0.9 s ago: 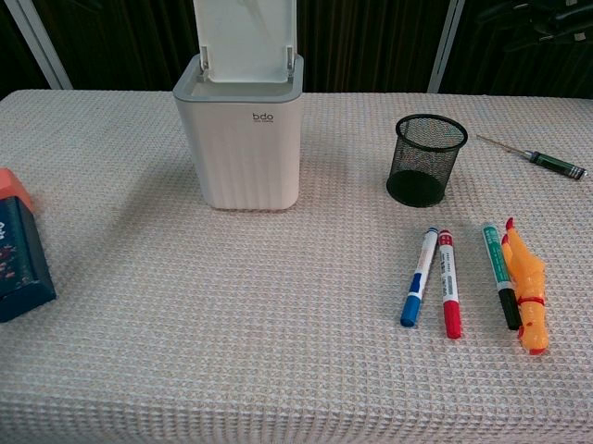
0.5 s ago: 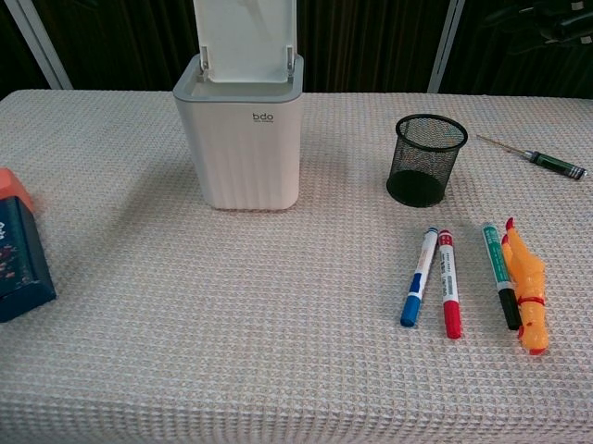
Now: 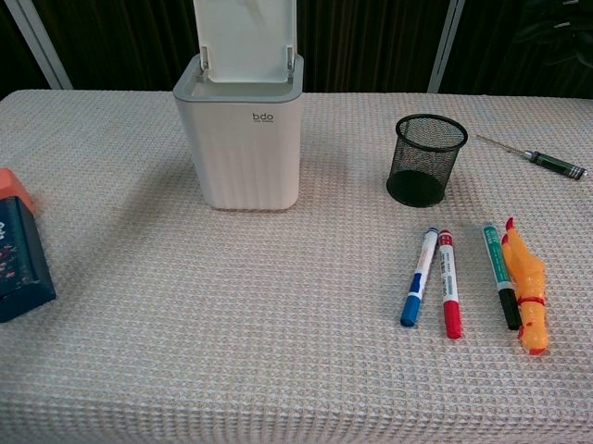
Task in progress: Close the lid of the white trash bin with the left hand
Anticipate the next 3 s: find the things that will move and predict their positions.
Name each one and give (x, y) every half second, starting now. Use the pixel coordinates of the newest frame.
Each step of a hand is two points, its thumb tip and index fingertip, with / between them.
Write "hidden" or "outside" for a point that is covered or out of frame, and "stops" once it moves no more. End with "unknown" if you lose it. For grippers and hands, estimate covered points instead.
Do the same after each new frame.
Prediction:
white trash bin lid: (246, 33) (246, 33) (246, 33) (241, 41) (239, 68) (243, 76) (242, 75)
left robot hand: outside outside outside outside (209, 56)/(228, 75) (213, 93)/(233, 85) (209, 87)/(227, 74)
right robot hand: (545, 62)/(515, 38) (589, 73)/(557, 47) outside outside outside outside outside

